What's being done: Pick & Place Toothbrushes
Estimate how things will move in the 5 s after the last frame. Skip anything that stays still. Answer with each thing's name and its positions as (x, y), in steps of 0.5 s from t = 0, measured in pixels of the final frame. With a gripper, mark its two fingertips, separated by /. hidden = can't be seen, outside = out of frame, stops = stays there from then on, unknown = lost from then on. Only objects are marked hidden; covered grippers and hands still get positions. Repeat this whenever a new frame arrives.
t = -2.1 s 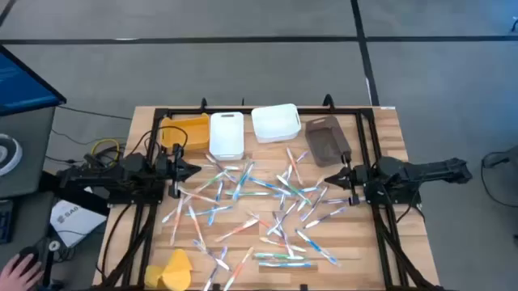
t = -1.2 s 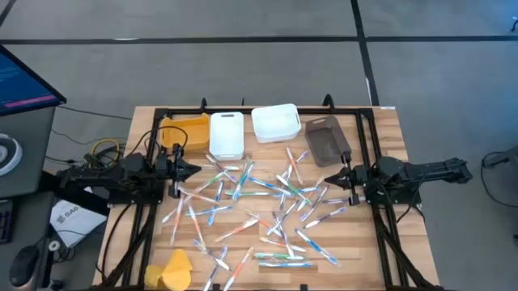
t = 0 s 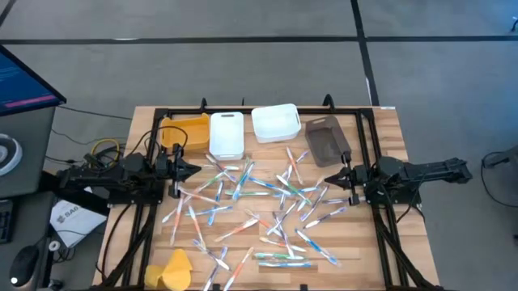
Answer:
robot's left gripper: (202, 168)/(202, 169) (202, 168)/(202, 169) (202, 168)/(202, 169) (202, 168)/(202, 168) (201, 169)/(201, 169) (207, 176)/(207, 176) (210, 166)/(209, 175) (210, 157)/(210, 172) (209, 155)/(209, 170) (206, 151)/(207, 168) (206, 151)/(207, 168)
robot's right gripper: (324, 179)/(324, 179) (324, 179)/(324, 179) (324, 179)/(324, 179) (324, 179)/(324, 179) (324, 179)/(324, 179) (325, 179)/(325, 179) (325, 178)/(325, 178) (327, 178)/(325, 169) (311, 175)/(311, 163) (287, 181)/(288, 172) (278, 174)/(280, 168)

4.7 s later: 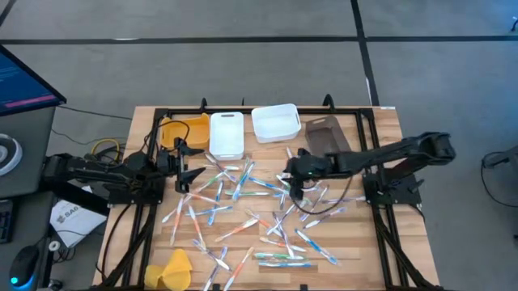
green and white toothbrush: (294, 190) (294, 190) (294, 190) (294, 190) (293, 189) (291, 189) (290, 188) (289, 188) (289, 187) (292, 180) (312, 160)
purple and white toothbrush: (295, 164) (295, 164) (295, 164) (295, 164) (291, 167) (287, 170) stops
robot's right gripper: (281, 178)/(282, 171) (276, 177)/(279, 169) (276, 181)/(279, 170) (277, 180)/(280, 171) (278, 178)/(278, 177) (271, 182)/(271, 182) (267, 184)/(267, 183) (269, 184)/(269, 183) (270, 184)/(270, 183) (275, 179)/(275, 178) (301, 149)/(301, 148)

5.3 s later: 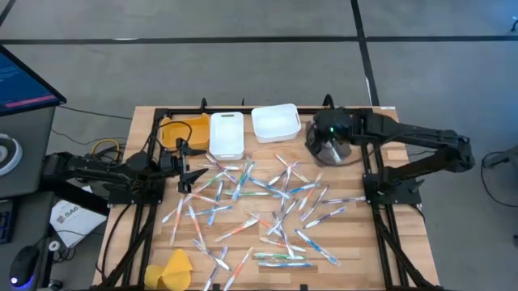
green and white toothbrush: (329, 144) (332, 139) (334, 143) (335, 146) (335, 149) (336, 152) (337, 158) (329, 154) stops
gray plastic bin: (328, 141) (328, 141) (329, 143) (331, 145) (332, 147) (335, 150) (340, 158) (332, 151) stops
robot's right gripper: (312, 127)/(313, 126) (316, 121)/(316, 121) (318, 127)/(319, 126) (318, 132)/(319, 132) (320, 135)/(320, 135) (322, 139)/(323, 138) (323, 150)/(324, 149) (314, 142)/(315, 140) (317, 143)/(322, 139) (320, 142)/(328, 135) (316, 144)/(324, 136)

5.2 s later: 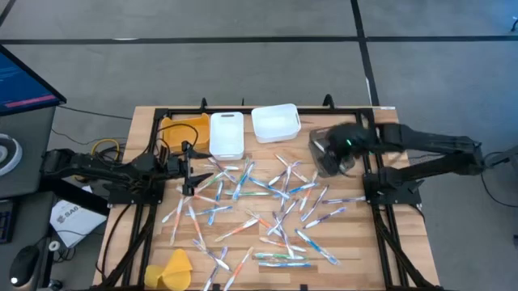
orange and white toothbrush: (198, 196) (198, 196) (198, 196) (198, 196) (198, 196) (198, 196) (198, 195) (199, 193) (200, 191) (199, 180) (196, 156)
robot's left gripper: (213, 157)/(214, 173) (224, 165)/(223, 182) (230, 185)/(229, 200) (214, 194)/(214, 206) (205, 192)/(205, 204) (202, 193)/(202, 203) (202, 191)/(203, 198) (201, 195)/(201, 196) (205, 195)/(205, 196) (213, 183)/(213, 183) (209, 152)/(210, 153)
robot's right gripper: (317, 161)/(323, 152) (304, 195)/(305, 183) (307, 208)/(304, 192) (304, 200)/(302, 184) (305, 206)/(301, 190) (304, 202)/(301, 186) (298, 186)/(298, 170) (297, 181)/(297, 165) (297, 182)/(297, 166) (298, 186)/(297, 170) (290, 200)/(288, 185)

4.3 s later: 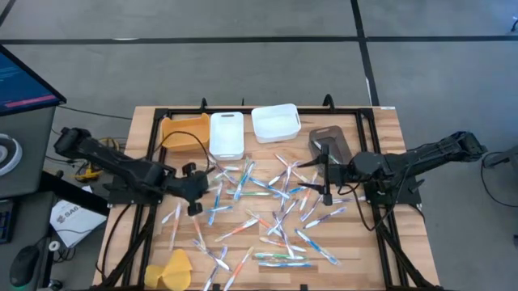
orange and white toothbrush: (200, 190) (197, 165) (195, 141) (193, 132) (191, 127) (191, 121) (189, 124) (184, 128) stops
robot's left gripper: (209, 189)/(209, 190) (217, 166)/(217, 167) (199, 137)/(199, 138) (194, 128)/(194, 129) (196, 127)/(196, 128) (196, 122)/(196, 123) (194, 125)/(195, 126) (188, 128)/(188, 128) stops
robot's right gripper: (297, 183)/(297, 168) (296, 197)/(294, 182) (285, 203)/(284, 189) (285, 209)/(283, 193) (283, 202)/(281, 186) (282, 199)/(281, 184) (282, 199)/(281, 184) (284, 205)/(282, 190) (285, 208)/(282, 193) stops

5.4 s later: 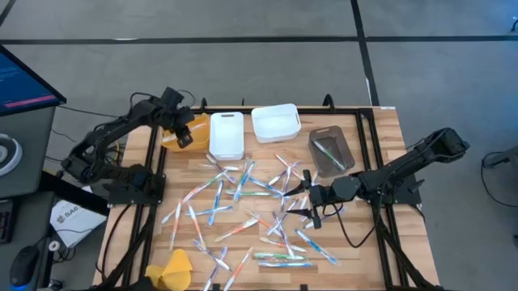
robot's left gripper: (189, 133)/(189, 133) (189, 131)/(190, 132) (188, 133)/(189, 133) (188, 131)/(189, 132) (188, 132)/(189, 133) (188, 132)/(189, 133) (188, 131)/(189, 133) (189, 133)/(190, 134) (190, 131)/(191, 134) (187, 126)/(192, 133) (198, 123)/(201, 132)

